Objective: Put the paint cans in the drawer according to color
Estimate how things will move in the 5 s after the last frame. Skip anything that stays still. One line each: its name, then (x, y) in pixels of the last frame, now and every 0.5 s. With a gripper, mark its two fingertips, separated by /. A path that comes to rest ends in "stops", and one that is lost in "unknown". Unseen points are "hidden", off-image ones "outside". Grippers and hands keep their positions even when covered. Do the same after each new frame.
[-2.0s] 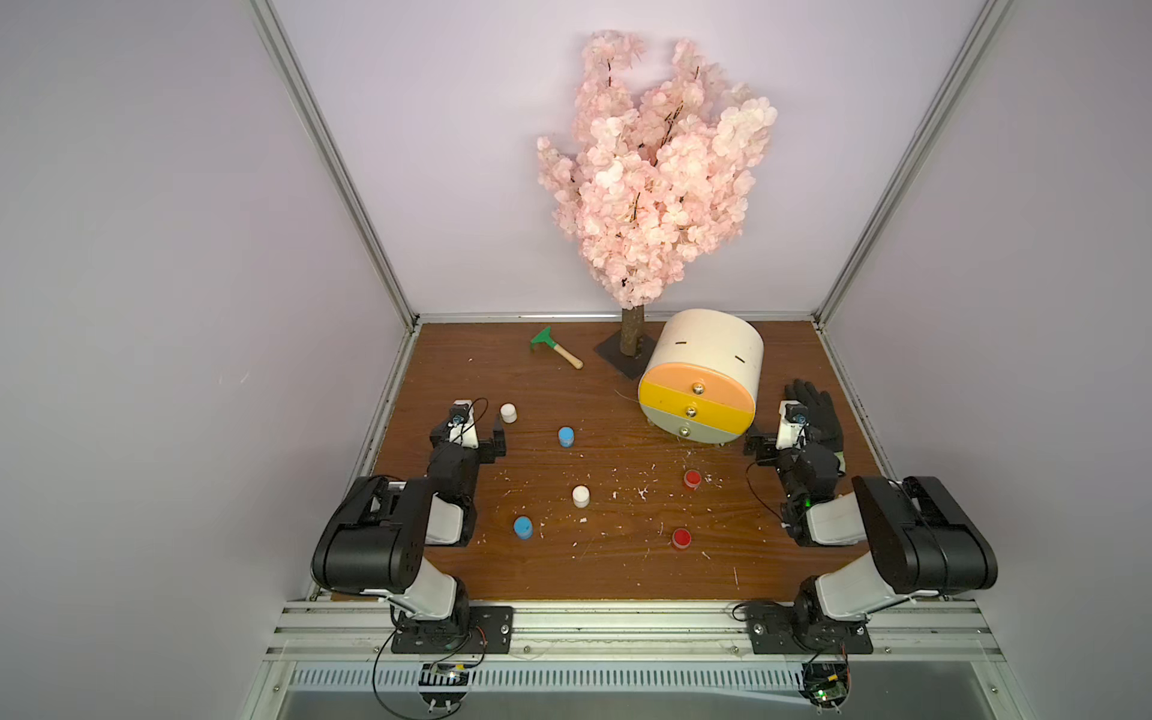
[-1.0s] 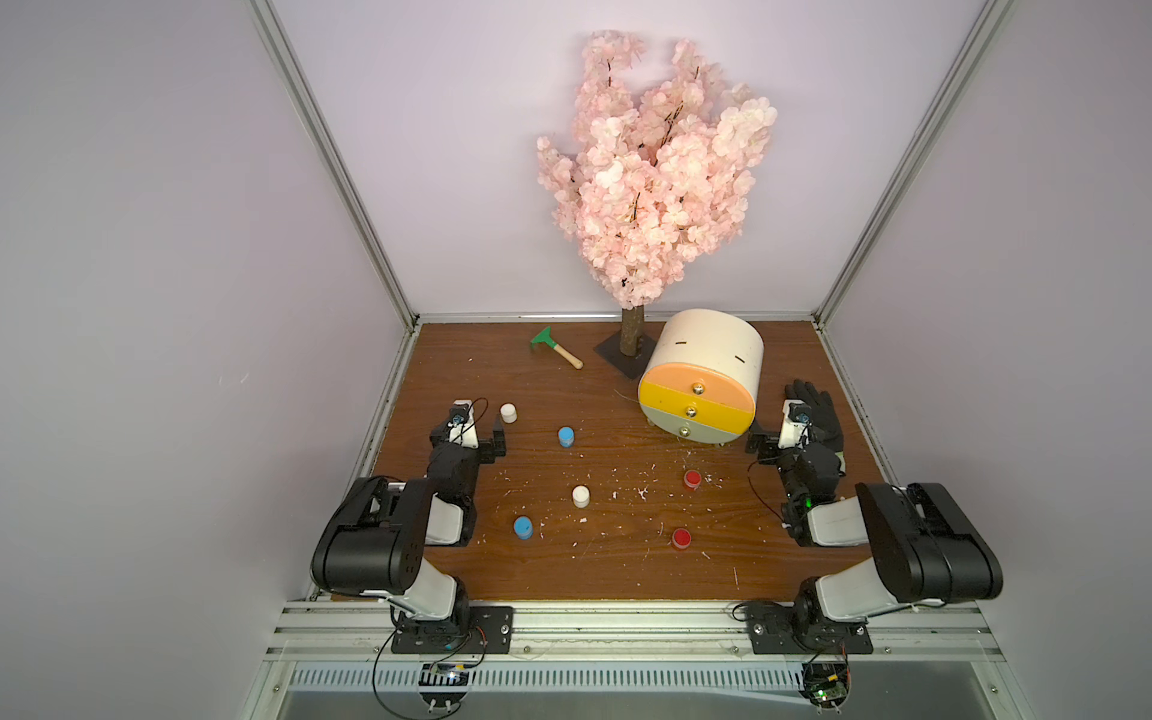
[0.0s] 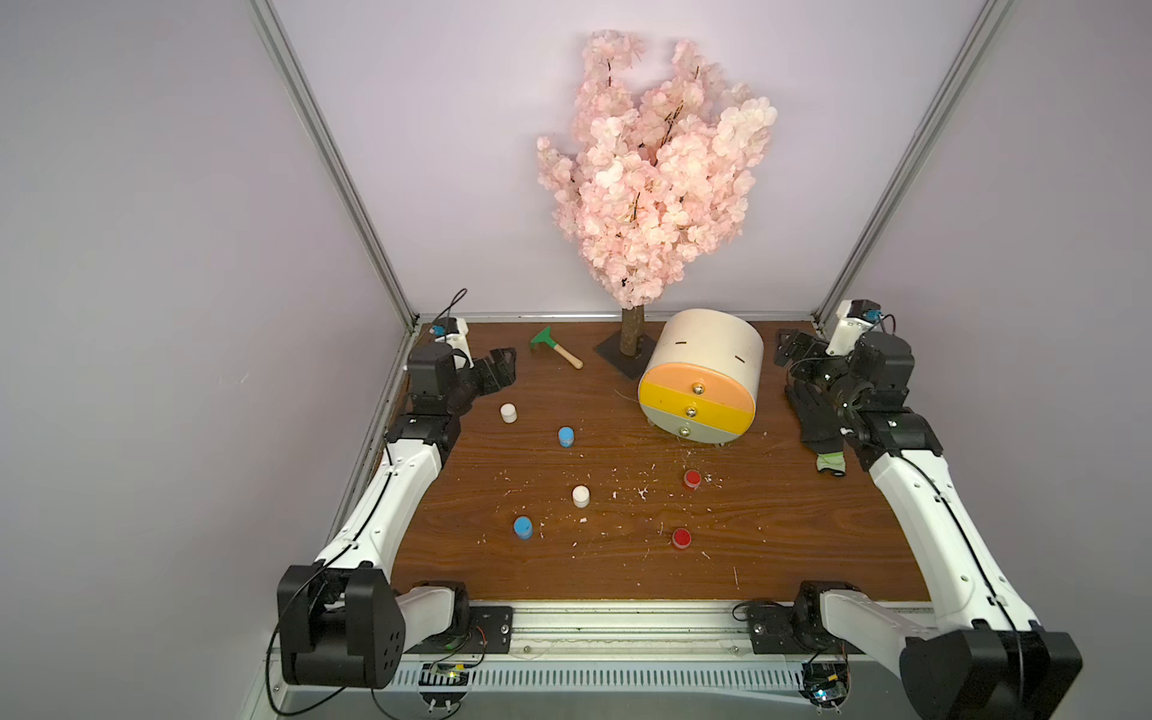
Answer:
robot's left gripper: (483, 361)/(516, 352) (598, 393)/(623, 398) (659, 393)/(681, 400) (681, 385)/(702, 391) (694, 391)/(712, 397) (691, 391)/(707, 396) (694, 392)/(705, 395) (693, 395)/(703, 397) (687, 385)/(706, 388) stops
robot's right gripper: (775, 330)/(817, 345) (721, 304)/(756, 307) (709, 307)/(741, 307) (709, 320)/(742, 319) stops

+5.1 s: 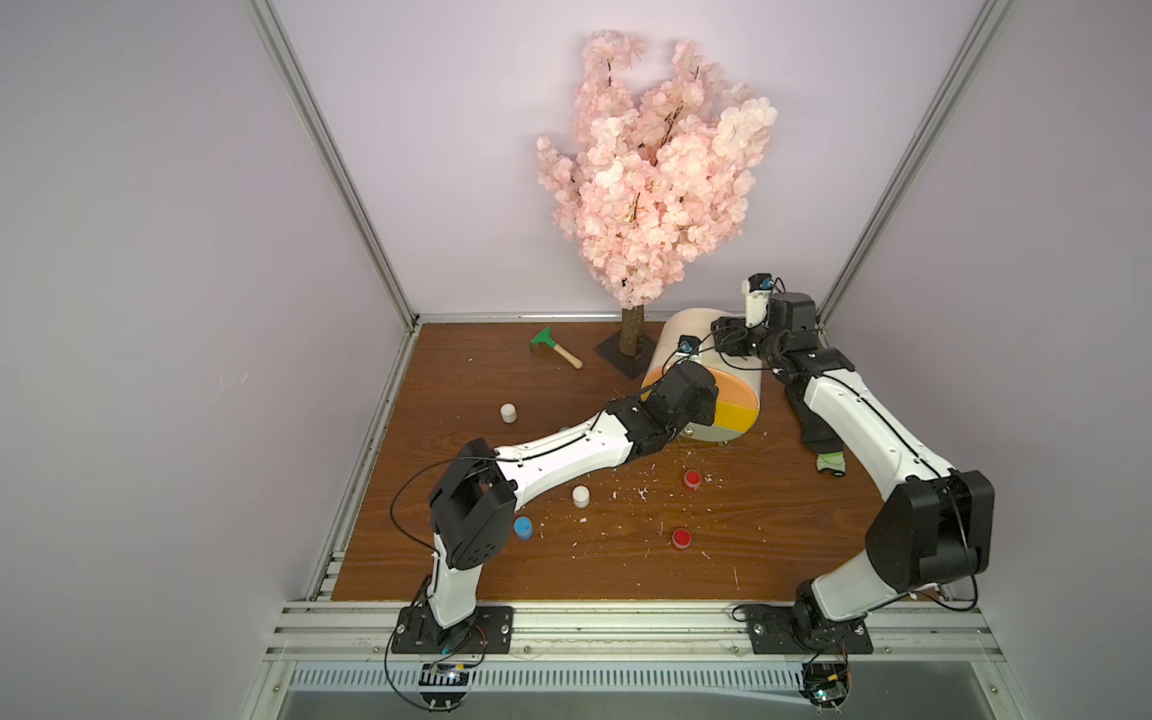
robot's left gripper: (695, 383)/(707, 385) (694, 386)/(708, 388) (696, 388)/(706, 390) (682, 407)/(692, 408) (670, 410)/(692, 414) (592, 372)/(631, 372) (523, 388)/(564, 385) (532, 399)/(571, 403) stops
robot's right gripper: (710, 328)/(742, 326) (709, 327)/(742, 326) (709, 328)/(742, 327) (709, 327)/(741, 326) (710, 326)/(742, 326) (690, 355)/(723, 352) (653, 442)/(685, 431) (665, 520)/(690, 511) (671, 535)/(695, 528) stops

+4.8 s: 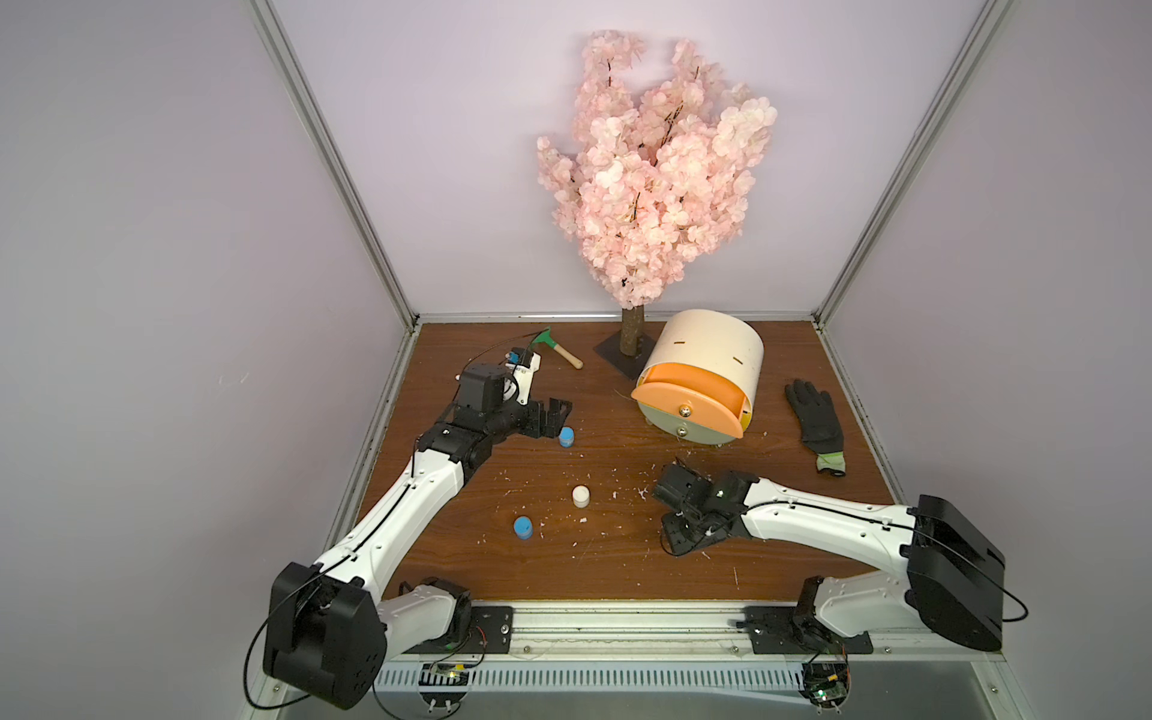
robot's left gripper: (531, 397)/(570, 406) (530, 397)/(569, 406) (530, 397)/(569, 406) (528, 396)/(567, 405) (537, 398)/(573, 404) (577, 409)/(606, 416) stops
robot's right gripper: (669, 541)/(693, 533) (666, 541)/(688, 533) (669, 542)/(688, 535) (673, 540)/(690, 534) (653, 480)/(671, 474) (686, 376)/(706, 374) (679, 362)/(697, 359) (675, 365)/(694, 362) (676, 371)/(694, 367) (673, 377)/(691, 374) (669, 378)/(688, 375)

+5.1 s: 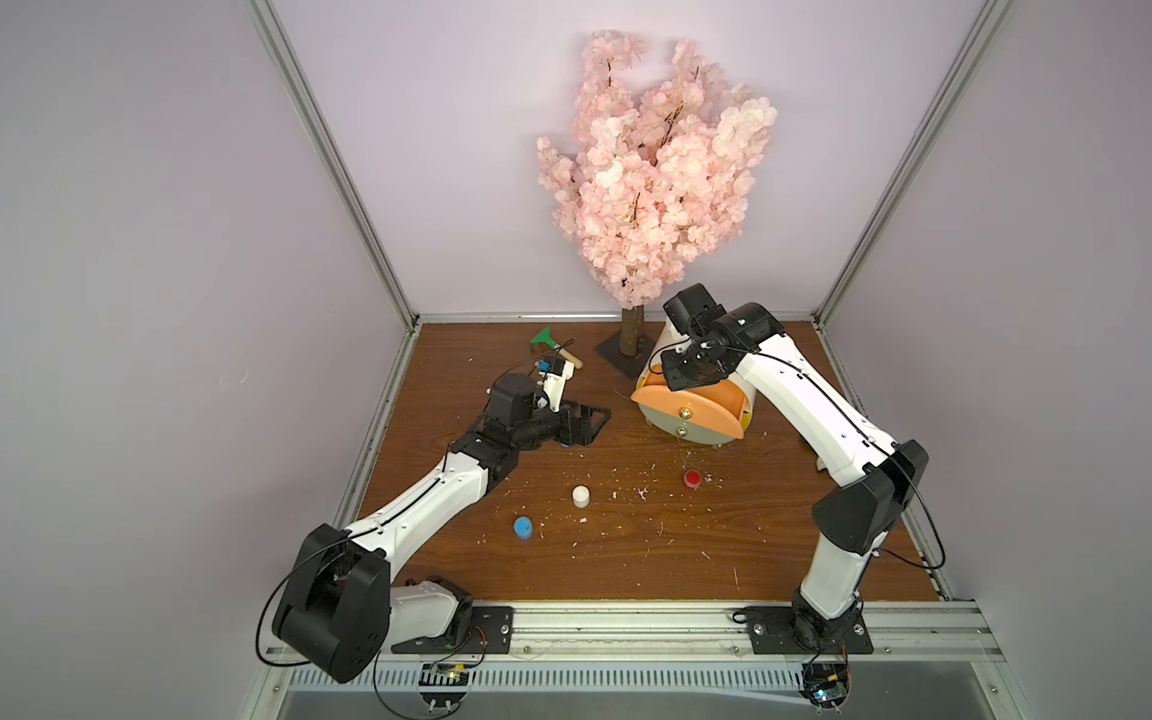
red paint can: (691, 479) (691, 479) (691, 479) (691, 479) hidden hidden hidden hidden hidden hidden (657, 452)
robot's right gripper: (668, 378)/(688, 374) (667, 378)/(688, 374) (668, 361)/(692, 356) (686, 466)/(714, 460) (687, 490)/(713, 488) (681, 482)/(706, 480) (681, 480)/(706, 480) (681, 480)/(703, 480) (682, 481)/(700, 479) (670, 489)/(686, 485) (644, 463)/(657, 456)

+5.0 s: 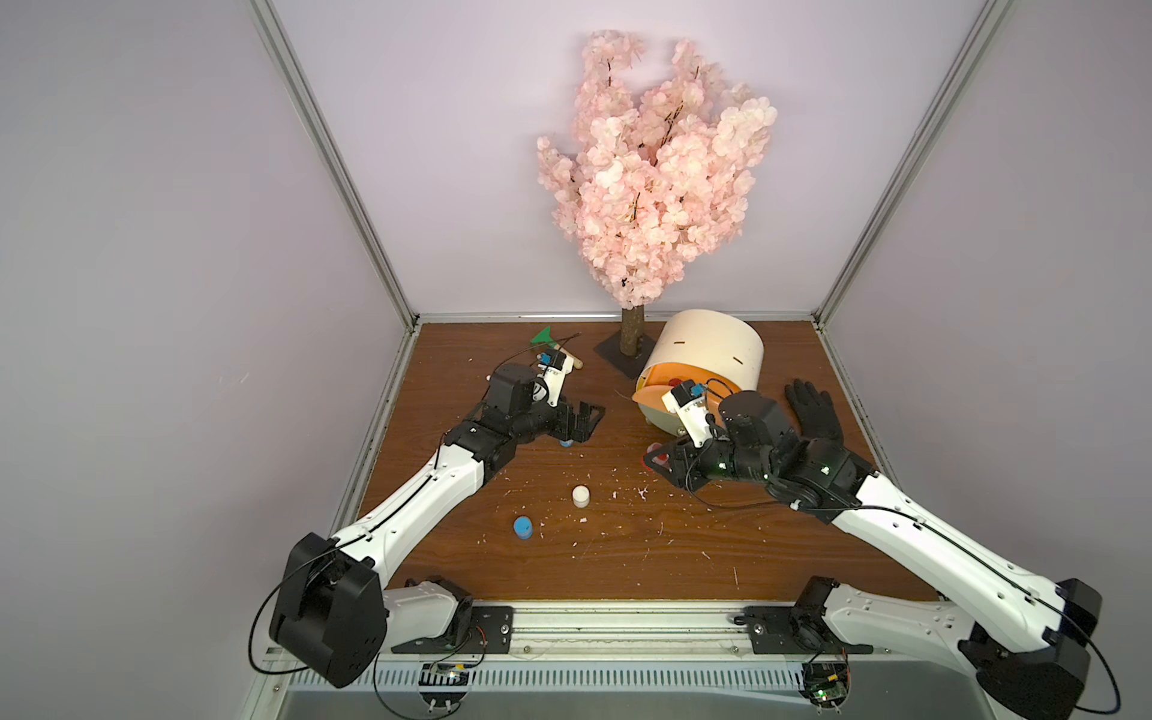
red paint can: (657, 452) (684, 371) hidden hidden hidden hidden (706, 392) (706, 392) (706, 392) (706, 392) hidden
robot's left gripper: (569, 399)/(605, 412) (589, 394)/(619, 405) (611, 396)/(639, 407) (612, 397)/(641, 408) (613, 397)/(641, 408) (615, 389)/(644, 401) (615, 388)/(642, 397) (638, 402)/(656, 411) (663, 407)/(675, 414) (663, 399)/(675, 406) (669, 384)/(680, 390)
robot's right gripper: (644, 458)/(657, 452) (681, 369)/(698, 364) (705, 369)/(723, 365) (699, 385)/(715, 381) (696, 385)/(714, 381) (697, 385)/(717, 381) (694, 379)/(719, 374) (713, 380)/(763, 370) (736, 312)/(775, 321) (716, 288)/(752, 296) (706, 303)/(739, 309)

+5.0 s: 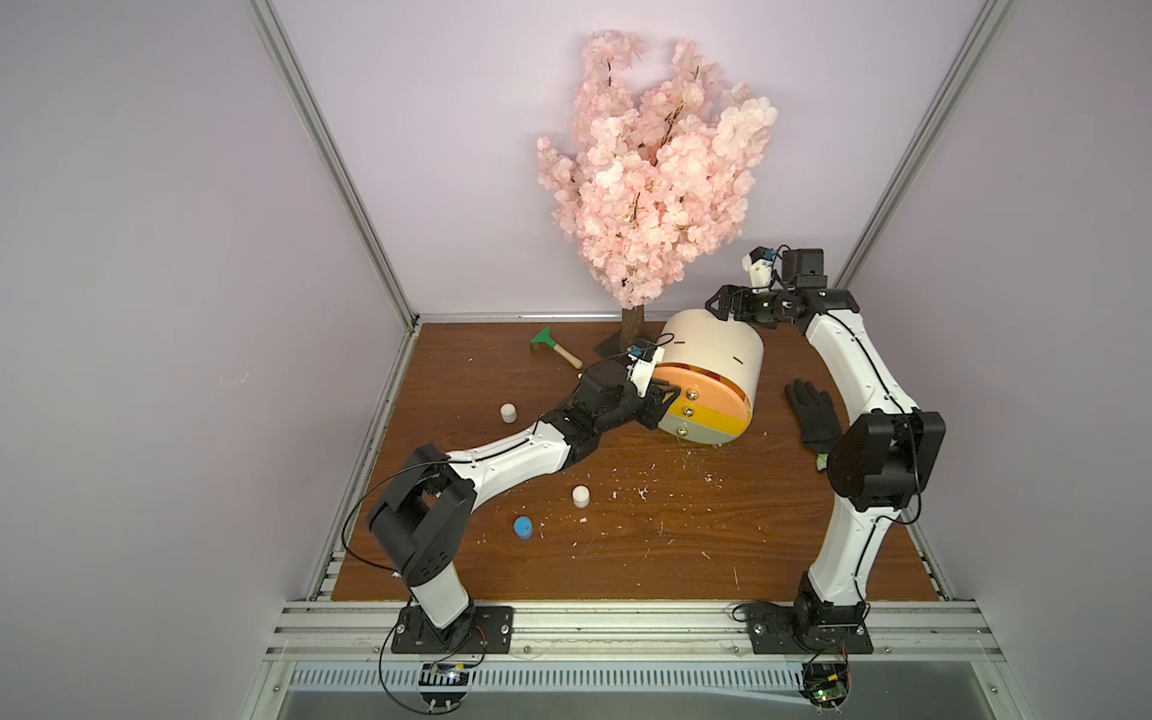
robot's left gripper: (669, 385)/(680, 391) (671, 378)/(682, 383) (653, 392)/(671, 399) (668, 409)/(688, 416) (679, 407)/(697, 413) stops
robot's right gripper: (706, 303)/(739, 309) (706, 305)/(738, 311) (719, 277)/(753, 281) (707, 293)/(739, 297) (702, 298)/(734, 302) stops

